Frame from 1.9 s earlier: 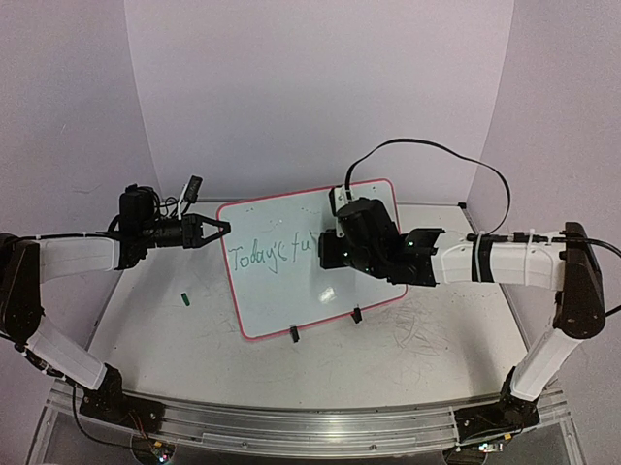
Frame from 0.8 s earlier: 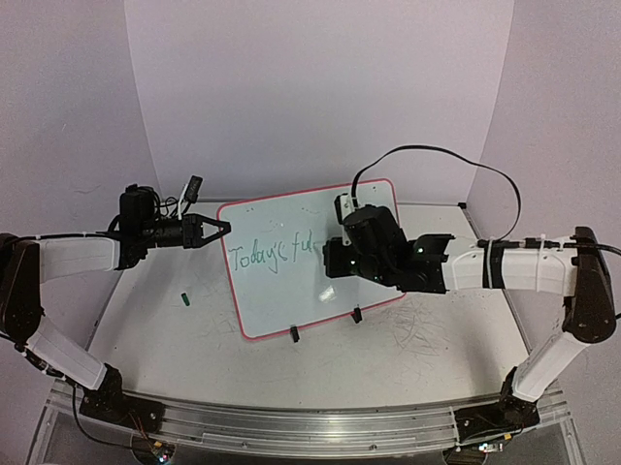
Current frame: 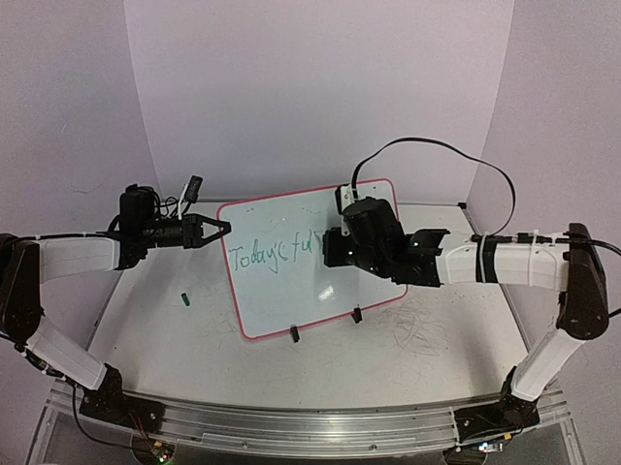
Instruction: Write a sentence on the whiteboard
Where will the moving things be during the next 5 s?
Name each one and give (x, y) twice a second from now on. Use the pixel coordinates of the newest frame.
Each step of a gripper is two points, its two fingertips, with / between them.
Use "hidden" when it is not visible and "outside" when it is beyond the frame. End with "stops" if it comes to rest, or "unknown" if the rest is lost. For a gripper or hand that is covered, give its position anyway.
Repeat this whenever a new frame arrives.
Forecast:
white marker pen: (327, 238) (328, 245) (328, 253) (337, 254) (346, 244) (350, 243) (350, 246) stops
right gripper: (324, 235)/(323, 240) (325, 242)/(324, 247) (325, 250)/(324, 255) (334, 251)/(333, 256) (343, 240)/(342, 245) (347, 240)/(346, 245) (347, 243)/(346, 248) stops

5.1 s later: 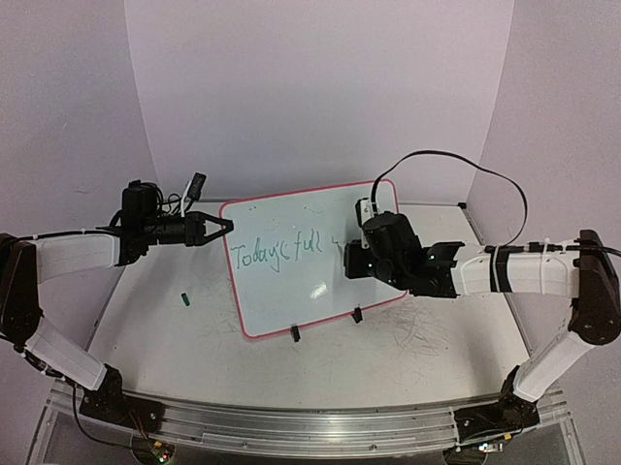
white marker pen: (348, 250) (346, 247) (346, 244) (359, 229) (356, 233) (355, 233) (352, 248) (350, 252) (351, 248) (352, 244) (354, 241)
right gripper: (346, 246)/(345, 251) (344, 243)/(343, 248) (343, 240)/(343, 245) (356, 226)/(355, 231) (353, 230)/(352, 235) (352, 231)/(351, 235) (349, 245)/(348, 250) (347, 249)/(346, 254) (348, 245)/(347, 250) (350, 240)/(349, 245) (352, 237)/(352, 241)

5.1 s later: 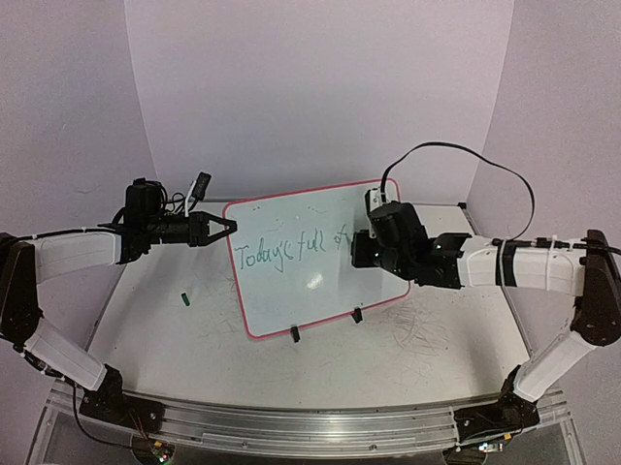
white marker pen: (355, 240) (367, 232) (368, 234) (370, 236) (371, 237) (370, 235) (370, 235) (370, 237) (370, 240) (372, 239) (373, 245)
right gripper: (353, 236)/(352, 241) (364, 229)/(363, 233) (366, 231)/(365, 236) (367, 233)/(366, 238) (369, 234)/(368, 239) (368, 232)/(367, 237) (367, 231)/(366, 236) (367, 233)/(366, 238) (368, 237)/(367, 242) (370, 235)/(369, 240) (371, 241)/(371, 246)

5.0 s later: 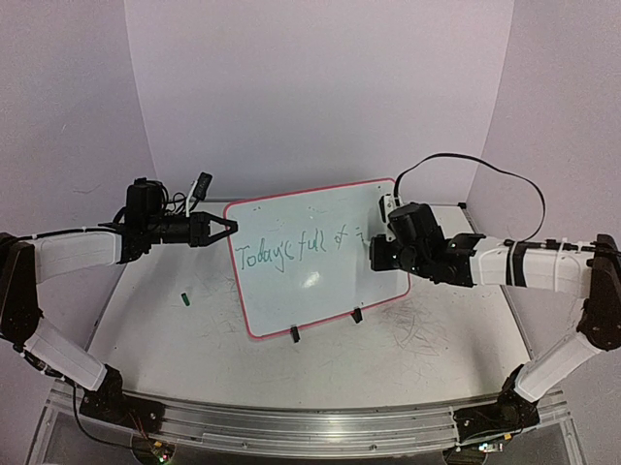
white marker pen: (374, 245) (376, 243) (378, 240) (378, 239) (375, 235) (375, 237) (376, 241) (376, 238) (378, 237) (389, 234) (383, 237)
right gripper: (372, 241)/(371, 246) (374, 239)/(373, 244) (376, 236)/(375, 241) (376, 235)/(376, 240) (373, 232)/(372, 236) (373, 233)/(372, 238) (374, 237)/(373, 242) (374, 234)/(373, 239) (376, 233)/(375, 238) (386, 231)/(385, 236) (379, 234)/(378, 238)

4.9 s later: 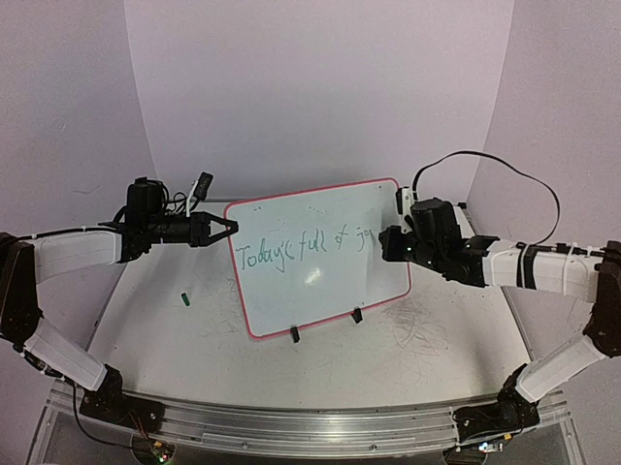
white marker pen: (383, 236) (381, 237) (381, 238) (382, 239) (385, 242) (385, 237) (384, 237) (385, 247) (384, 251) (391, 244) (391, 245)
right gripper: (379, 233)/(378, 238) (378, 234)/(378, 239) (378, 235)/(377, 240) (379, 236)/(378, 241) (382, 239)/(381, 244) (382, 234)/(381, 239) (381, 234)/(380, 239) (382, 244)/(381, 249) (381, 248)/(380, 252) (388, 240)/(387, 245) (388, 242)/(387, 247)

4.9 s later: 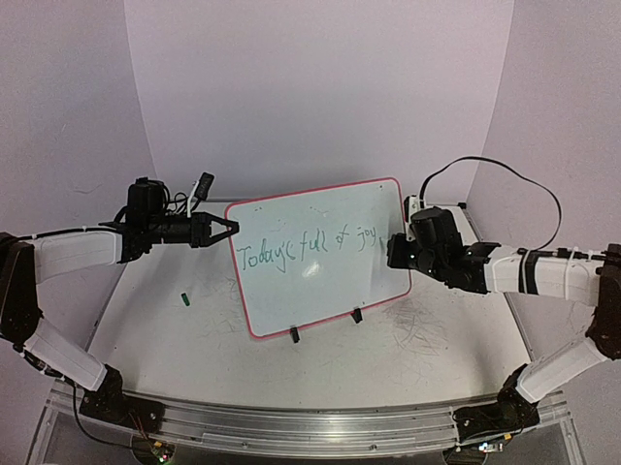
white marker pen: (391, 245) (391, 245) (407, 235) (412, 229) (401, 229) (400, 229) (395, 230) (368, 234) (339, 232) (328, 220) (325, 217)
green marker cap: (185, 299) (185, 299) (185, 299) (185, 299) (185, 299) (185, 299) hidden hidden (241, 195) (269, 208) (271, 206)
left gripper: (239, 225)/(239, 230) (239, 225)/(239, 230) (238, 226)/(238, 231) (220, 223)/(221, 229) (189, 237)/(194, 242) (180, 281)/(189, 282) (178, 301)/(184, 300) (214, 243)/(216, 246) (258, 193)/(258, 199) (285, 206)/(285, 212) (287, 203)/(287, 210)
right gripper: (388, 242)/(387, 247) (388, 242)/(387, 247) (404, 232)/(403, 237) (409, 226)/(408, 231) (398, 226)/(397, 231) (397, 226)/(396, 231) (393, 228)/(392, 232) (365, 231)/(365, 237) (337, 228)/(337, 236) (326, 216)/(325, 224) (324, 213)/(323, 221)

